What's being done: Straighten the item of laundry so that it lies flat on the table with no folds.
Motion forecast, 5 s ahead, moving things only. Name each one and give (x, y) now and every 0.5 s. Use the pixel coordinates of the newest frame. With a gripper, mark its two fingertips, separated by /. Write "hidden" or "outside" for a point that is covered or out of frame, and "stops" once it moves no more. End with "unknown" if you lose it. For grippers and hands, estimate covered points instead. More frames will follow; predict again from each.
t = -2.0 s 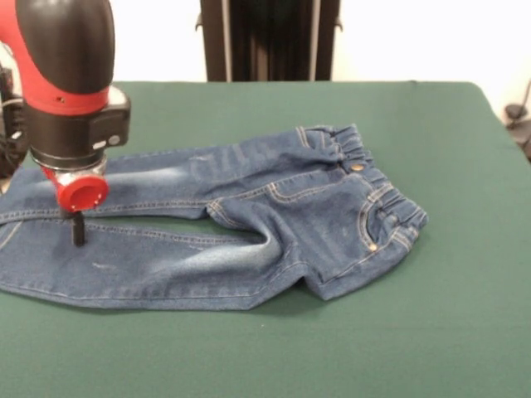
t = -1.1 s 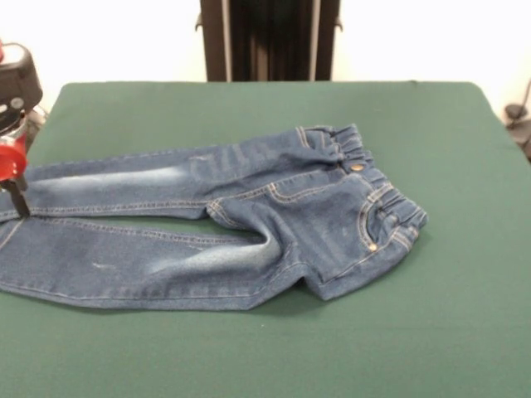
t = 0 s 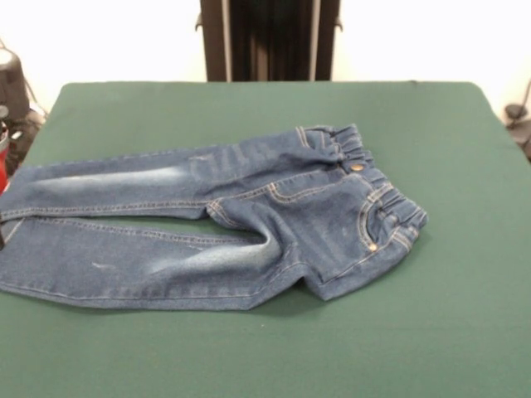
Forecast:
red robot gripper with black fingers: (2, 248)/(1, 221) (11, 259)/(11, 231) (27, 265)/(26, 237) (86, 267)/(80, 238) (112, 277)/(104, 247) (95, 286)/(89, 256) (62, 284)/(57, 254) (47, 282)/(44, 252) (49, 286)/(46, 255) (50, 290)/(46, 260) (50, 290)/(46, 260)

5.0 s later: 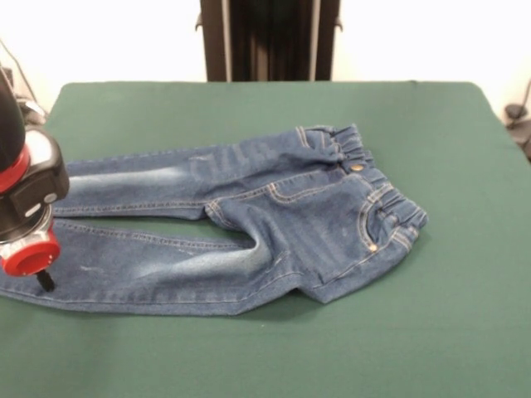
blue denim jeans: (202, 224) (202, 224) (202, 224) (202, 224) (200, 224) (198, 225) (192, 224) (188, 224) (186, 223) (182, 222) (177, 221)
red robot gripper with black fingers: (50, 290)/(46, 260) (46, 284)/(46, 274) (46, 284)/(46, 274) (45, 285)/(44, 276) (39, 286)/(39, 277) (24, 285)/(23, 276) (3, 279)/(2, 271) outside outside outside outside

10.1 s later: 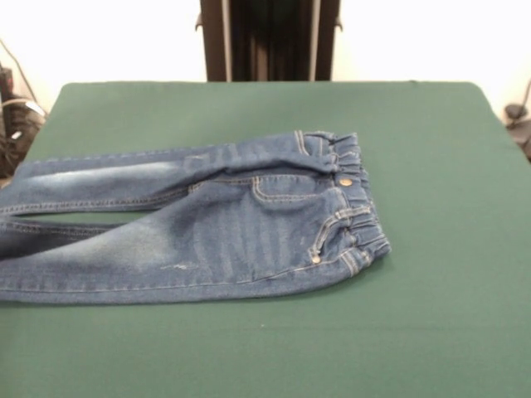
red robot gripper with black fingers: outside outside outside outside outside (13, 301)/(8, 272) (54, 320)/(39, 287) (115, 329)/(89, 297) (195, 333)/(155, 304) (288, 364)/(233, 330) (367, 379)/(313, 337)

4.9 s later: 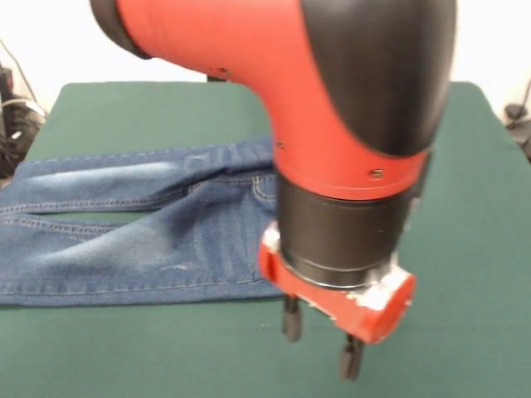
red robot gripper with black fingers: (348, 379)/(292, 339) (411, 379)/(361, 332) (445, 354)/(402, 307) (442, 299)/(410, 252) (454, 295)/(422, 249) (407, 300)/(380, 256) (364, 305)/(342, 263) (344, 294)/(323, 255) (348, 293)/(327, 254) (368, 300)/(345, 260) (370, 300)/(348, 260)

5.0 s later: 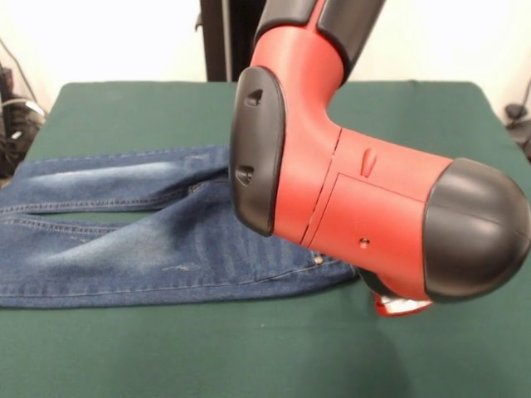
blue denim jeans: (174, 222) (174, 222) (174, 222) (174, 222) (175, 223) (182, 230) (197, 250) (205, 260) (206, 262) (211, 272) (217, 282)
red robot gripper with black fingers: (370, 300)/(348, 260) (348, 288)/(329, 250) (343, 287)/(324, 250) (337, 276)/(331, 265) (340, 282)/(335, 273) (355, 303)/(350, 294) (384, 330)/(379, 320) (402, 340)/(397, 330) (405, 343)/(400, 333) (412, 362)/(407, 352) (422, 385)/(417, 375)

